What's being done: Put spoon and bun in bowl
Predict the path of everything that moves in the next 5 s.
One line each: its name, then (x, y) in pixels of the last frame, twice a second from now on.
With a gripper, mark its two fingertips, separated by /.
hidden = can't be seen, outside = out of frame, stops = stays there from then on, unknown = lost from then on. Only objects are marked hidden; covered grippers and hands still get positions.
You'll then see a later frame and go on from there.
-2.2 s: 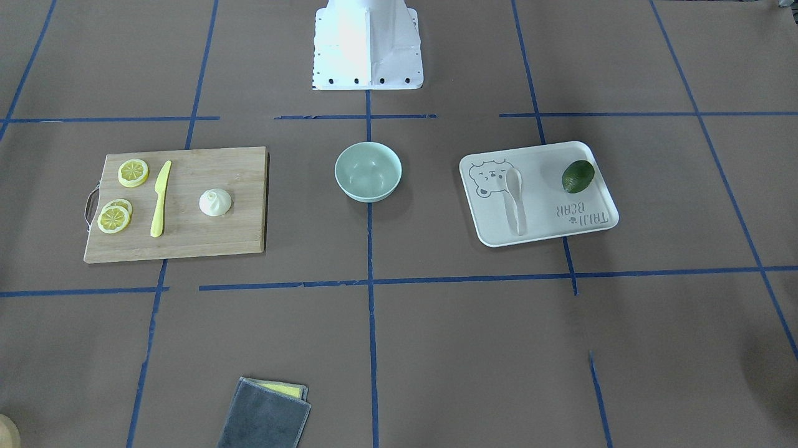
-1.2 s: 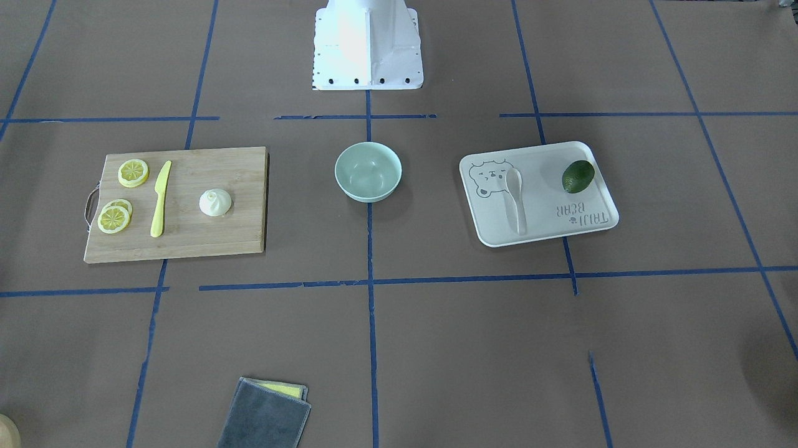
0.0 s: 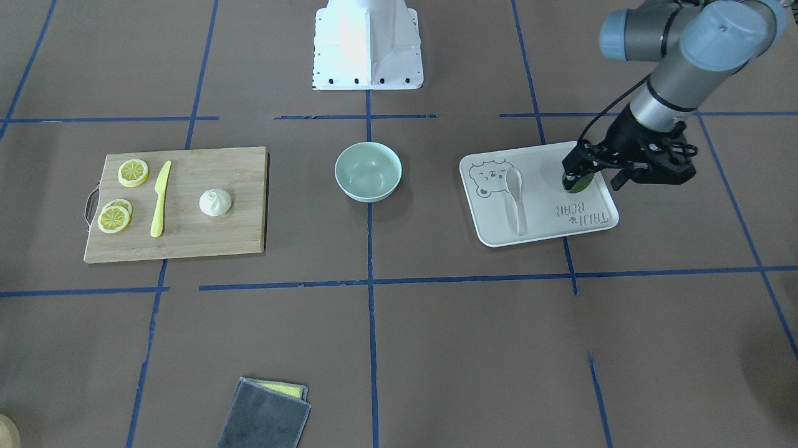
white plastic spoon: (515, 197) (515, 197) (515, 197) (515, 197) (515, 197) (515, 197) (510, 192) (501, 185) (470, 187) (438, 190) (431, 190)
robot's left gripper: (614, 188)/(570, 187) (553, 197)/(514, 201) (541, 206)/(508, 210) (532, 207)/(506, 210) (526, 207)/(507, 209) (519, 207)/(511, 208) (518, 201)/(510, 202) (502, 190)/(494, 191) (467, 198)/(460, 200) (443, 202)/(436, 205) (433, 201)/(426, 203)
robot's right gripper: outside outside outside outside outside outside outside outside (92, 211)/(47, 213) (187, 203)/(144, 205) (224, 195)/(182, 198)

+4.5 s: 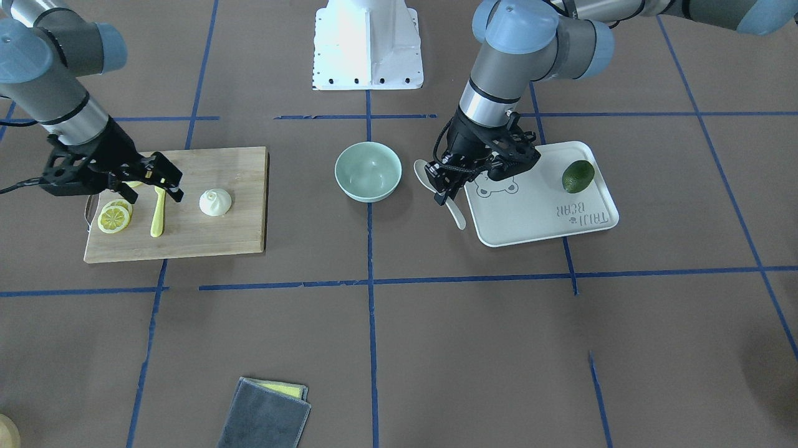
white plastic spoon: (438, 190) (431, 190) (424, 189) (415, 187) (403, 183) (391, 180) (381, 180) (374, 185) stops
white round bun: (216, 202) (216, 202) (216, 202) (215, 202) (214, 204) (213, 205) (213, 206) (215, 208) (268, 194) (326, 178) (357, 171)
robot's left gripper: (443, 202)/(436, 205) (433, 201)/(426, 203) (430, 200)/(423, 202) (430, 201)/(423, 204) (429, 200)/(422, 203) (403, 193)/(397, 195) (382, 182)/(375, 184) (398, 177)/(370, 184) (461, 180)/(416, 185) (534, 193)/(486, 197) (585, 202)/(535, 205)
robot's right gripper: (187, 203)/(144, 205) (224, 195)/(182, 198) (242, 201)/(199, 202) (236, 207)/(195, 207) (227, 210)/(208, 210) (220, 211)/(211, 211) (213, 212)/(206, 212) (219, 212)/(214, 212) (265, 202)/(260, 203) (339, 178)/(334, 179) (368, 171)/(363, 171)

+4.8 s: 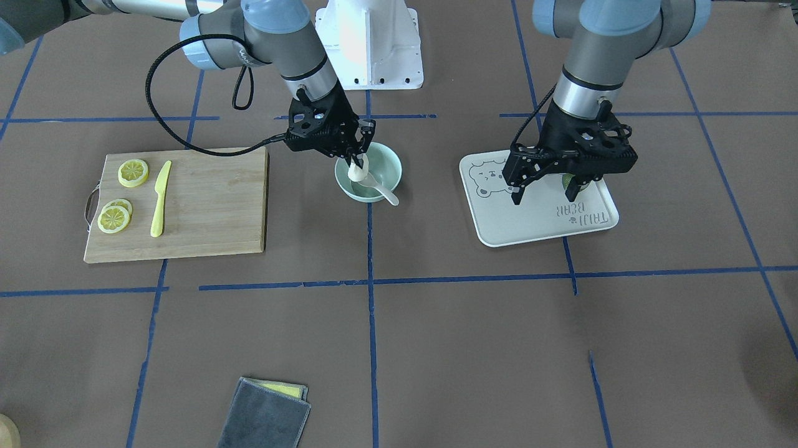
robot's left gripper: (566, 200)/(517, 203) (604, 204)/(553, 206) (670, 209)/(615, 209) (742, 213)/(682, 211) (793, 209)/(734, 203) outside/(794, 182) outside outside outside outside outside
robot's right gripper: (363, 172)/(358, 173) (375, 169)/(357, 172) (390, 160)/(346, 166) (395, 154)/(352, 160) (366, 160)/(320, 165) (262, 190)/(210, 195) (104, 205)/(45, 216) outside outside outside outside

